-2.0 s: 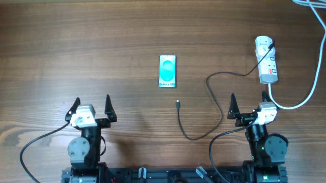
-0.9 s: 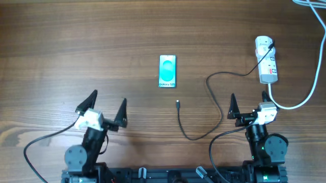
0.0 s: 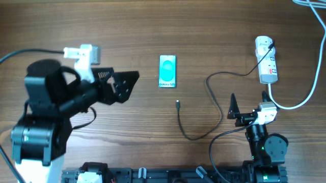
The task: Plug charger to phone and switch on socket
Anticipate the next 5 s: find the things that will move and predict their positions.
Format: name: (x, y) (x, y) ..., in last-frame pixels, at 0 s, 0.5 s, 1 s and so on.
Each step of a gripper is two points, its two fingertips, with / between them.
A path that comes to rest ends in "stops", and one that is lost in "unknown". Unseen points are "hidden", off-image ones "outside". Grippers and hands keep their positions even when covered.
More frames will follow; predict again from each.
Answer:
blue-screen Galaxy phone: (168, 71) (168, 71) (168, 71) (168, 71) (168, 71) (168, 71) (168, 71) (167, 71) (168, 71) (176, 68) (177, 52)
robot's left gripper: (114, 70)/(138, 73) (135, 69)/(163, 68) (152, 66)/(177, 64) (154, 69)/(176, 67) (154, 68)/(176, 65) (156, 72)/(178, 70) (156, 73)/(178, 73) (158, 73)/(177, 73) (160, 75)/(175, 75) (167, 75)/(181, 67) (175, 58)/(180, 41)

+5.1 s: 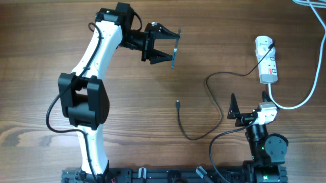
blue-screen Galaxy phone: (176, 48) (159, 43) (150, 40) stops
robot's left gripper: (175, 56)/(178, 39) (158, 50)/(158, 31) (151, 48)/(151, 28) stops
robot's right gripper: (233, 94)/(262, 92) (233, 94)/(262, 92) (233, 94)/(262, 92) (233, 94)/(262, 92) (233, 94)/(262, 92) (233, 94)/(262, 92) (233, 94)/(262, 92) (233, 94)/(262, 92) (233, 94)/(262, 92) (226, 97)/(253, 90) (212, 113)/(232, 88)

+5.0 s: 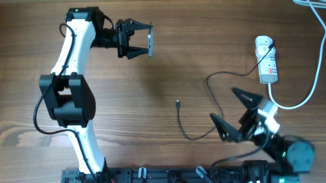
robot's left gripper: (151, 48)/(151, 29) (151, 47)/(151, 28) (151, 48)/(151, 28) (151, 50)/(151, 31) (151, 51)/(151, 32) (151, 51)/(151, 32) (151, 51)/(151, 32) (151, 51)/(152, 32) (151, 55)/(152, 27) (151, 46)/(152, 36) (152, 42)/(152, 40)
robot's right gripper: (212, 113)/(232, 88) (208, 101)/(205, 70) (207, 56)/(228, 56) (160, 67)/(190, 61) (139, 50)/(163, 49) (143, 46)/(157, 45) (147, 44)/(156, 44) (151, 44)/(152, 44) (156, 41)/(157, 42) stops

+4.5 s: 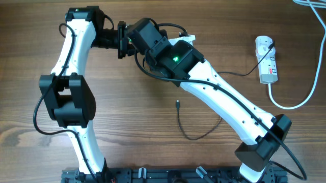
robot's left gripper: (151, 46)/(152, 36) (152, 42)/(152, 40) (151, 43)/(151, 43) (148, 49)/(148, 49) (144, 52)/(144, 52) stops
robot's right gripper: (155, 43)/(155, 44) (156, 42)/(156, 43) (165, 27)/(191, 46) (192, 75)/(221, 80) (170, 103)/(184, 103) (174, 103)/(187, 103) (174, 108)/(185, 108) (174, 107)/(182, 107) (177, 107)/(182, 107) (176, 109)/(181, 109) (178, 110)/(180, 110)

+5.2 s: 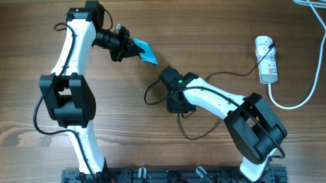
blue-screen Galaxy phone: (146, 51) (161, 40) (178, 38) (187, 41) (191, 42) (192, 44) (185, 39) (181, 38) (184, 41) stops
black charger cable: (214, 99) (214, 98) (215, 95) (215, 92) (215, 90) (214, 90) stops
robot's left gripper: (144, 53)/(144, 53) (159, 42)/(159, 42) (173, 40)/(173, 40) (184, 47)/(184, 47) (188, 48)/(188, 48) (186, 49)/(186, 49) (185, 48)/(185, 48) (178, 44)/(178, 44) (180, 46)/(180, 46) stops
robot's right gripper: (178, 110)/(179, 110) (179, 107)/(180, 107) (183, 99)/(183, 99) (183, 93)/(183, 93) (183, 87)/(184, 87) (183, 87)/(184, 87) (181, 86)/(181, 86) (178, 84)/(178, 84) stops

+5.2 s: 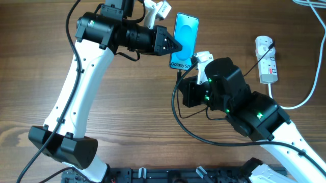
blue-screen Galaxy phone: (184, 42) (184, 42) (185, 42) (185, 44) (179, 50) (172, 55) (173, 58) (173, 62) (172, 64) (172, 66) (170, 67)
black charger cable: (213, 88) (213, 88) (213, 89) (213, 90) (211, 90) (209, 91) (208, 91) stops
robot's left gripper: (180, 48)/(180, 48) (180, 48)/(180, 48) (181, 49)/(181, 49) (181, 49)/(181, 49) (167, 50)/(168, 50) (172, 60)/(172, 60) (172, 61)/(172, 61) (172, 65)/(172, 65) (171, 68)/(171, 68) (168, 69)/(171, 69) (165, 69)/(170, 69)
robot's right gripper: (179, 82)/(179, 82) (178, 82)/(179, 82) (178, 82)/(179, 82) (177, 79)/(181, 78) (178, 97)/(205, 92) (175, 99)/(202, 102) (173, 100)/(199, 106) (175, 102)/(201, 108) stops

